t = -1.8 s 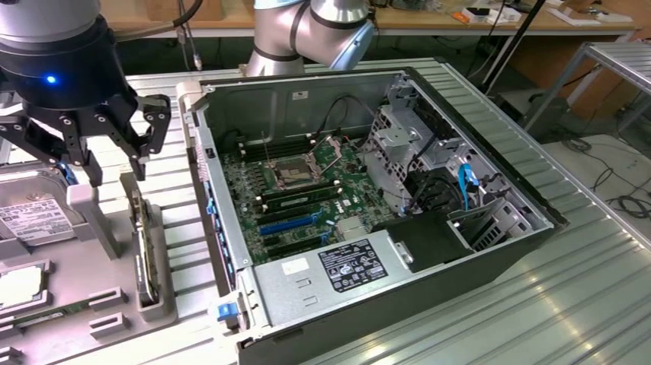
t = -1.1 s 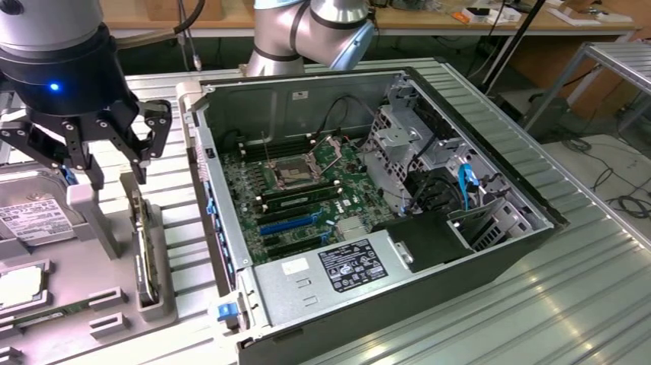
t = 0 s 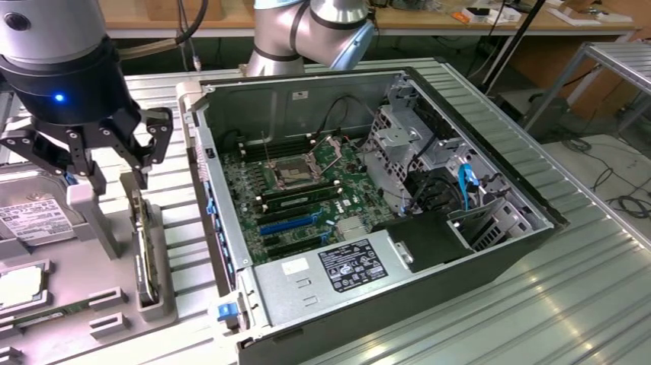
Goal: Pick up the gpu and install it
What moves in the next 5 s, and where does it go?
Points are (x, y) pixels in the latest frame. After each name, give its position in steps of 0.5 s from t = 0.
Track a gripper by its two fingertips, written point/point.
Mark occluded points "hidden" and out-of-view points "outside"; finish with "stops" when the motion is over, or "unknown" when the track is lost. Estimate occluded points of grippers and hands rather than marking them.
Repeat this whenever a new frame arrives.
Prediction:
gripper: (142, 182)/(104, 187) (143, 186)/(105, 191) (143, 188)/(105, 193) (143, 192)/(105, 198) (142, 201)/(105, 206) (144, 207)/(107, 213) (147, 215)/(110, 221) (149, 222)/(113, 228) (150, 229)/(115, 235) (152, 234)/(117, 241) (152, 239)/(117, 245)

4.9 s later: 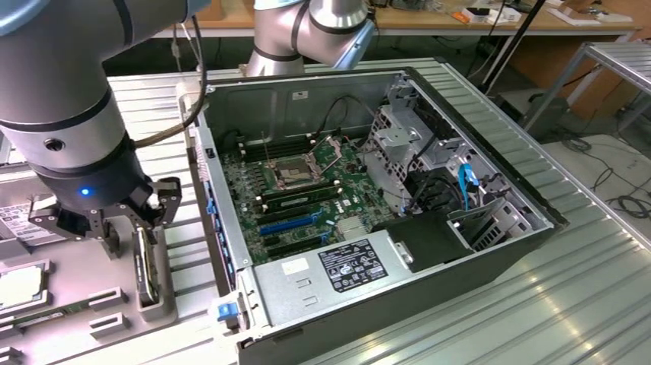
gripper: (152, 238)/(117, 244) (152, 242)/(118, 249) (153, 246)/(119, 253) (154, 249)/(121, 257) (155, 251)/(122, 258) (156, 251)/(123, 258) (156, 251)/(123, 259) (156, 251)/(123, 259) (153, 252)/(128, 258) stops

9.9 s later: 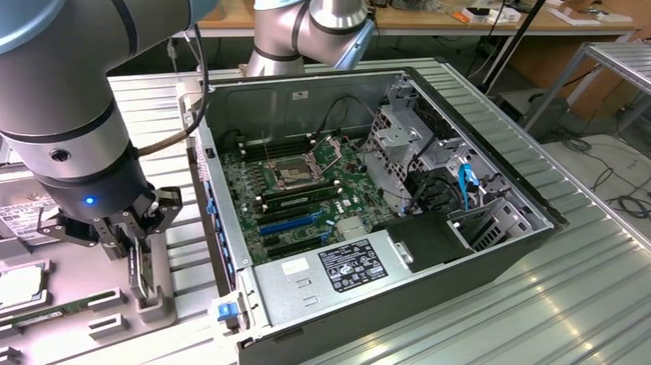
graphics card: (138, 244) (137, 242) (136, 241) (134, 239) (134, 238) (134, 238) (134, 238) (133, 237) (132, 234) (131, 232) (129, 229)
gripper: (145, 246)/(130, 249) (144, 243)/(129, 247) (142, 240)/(127, 244) (141, 238)/(126, 241) (141, 238)/(126, 241) (141, 238)/(125, 241) (141, 238)/(125, 241) (140, 235)/(124, 239) (139, 233)/(123, 236) (138, 230)/(122, 233) (137, 227)/(120, 230)

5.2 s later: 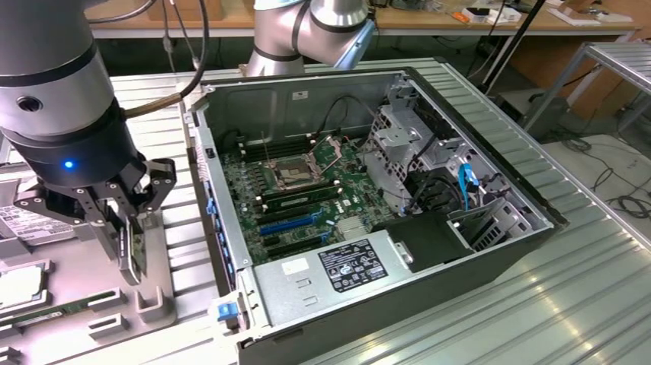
graphics card: (129, 228) (128, 225) (126, 222) (124, 218) (123, 215) (121, 212) (120, 209) (119, 206) (117, 203) (116, 200) (114, 196)
gripper: (136, 226)/(120, 229) (135, 223)/(118, 227) (133, 220)/(116, 223) (131, 216)/(114, 219) (129, 211)/(112, 215) (128, 208)/(110, 211) (127, 205)/(108, 208) (125, 202)/(107, 205) (124, 199)/(105, 202) (122, 195)/(103, 198) (120, 190)/(101, 193)

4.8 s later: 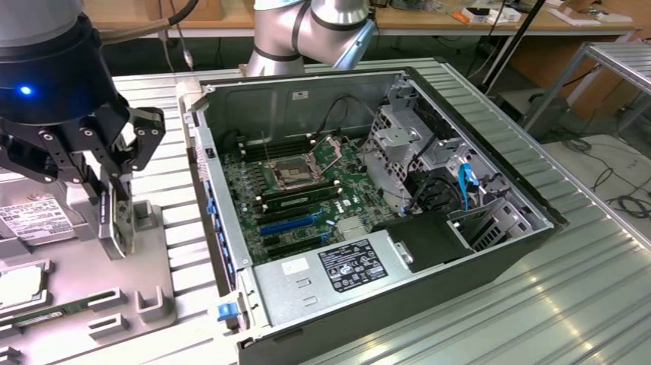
graphics card: (115, 198) (112, 192) (109, 187) (107, 183) (106, 179) (105, 178) (110, 177) (117, 176) (121, 176) (126, 175) (131, 174)
gripper: (121, 192)/(102, 195) (118, 186)/(98, 189) (115, 180)/(95, 183) (113, 174)/(92, 177) (111, 170)/(90, 173) (111, 169)/(90, 172) (117, 168)/(96, 171) (122, 167)/(102, 170) (127, 167)/(107, 169) (131, 166)/(111, 169) (135, 165)/(115, 168)

